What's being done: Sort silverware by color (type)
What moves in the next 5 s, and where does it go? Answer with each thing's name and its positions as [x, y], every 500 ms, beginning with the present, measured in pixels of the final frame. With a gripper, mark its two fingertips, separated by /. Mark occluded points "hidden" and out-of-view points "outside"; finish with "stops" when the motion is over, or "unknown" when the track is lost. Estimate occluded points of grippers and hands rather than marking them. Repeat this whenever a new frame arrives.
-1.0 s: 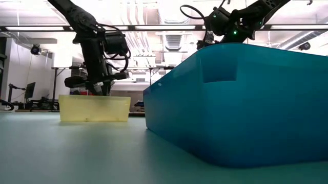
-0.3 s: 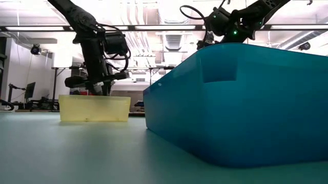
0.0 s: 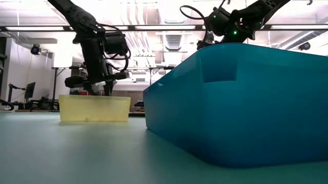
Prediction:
robot's left gripper: [103, 105]/[108, 105] [108, 97]/[116, 95] [118, 83]/[123, 83] [125, 50]/[127, 50] [107, 40]/[107, 39] [94, 40]/[94, 38] [91, 45]/[90, 42] [90, 58]/[89, 55] [90, 61]/[89, 58] stops
robot's right gripper: [199, 81]/[201, 80] [199, 81]/[201, 80] [198, 81]/[201, 80] [194, 70]/[195, 71] [222, 51]/[221, 53] [245, 49]/[243, 52] [255, 57]/[253, 59] stops

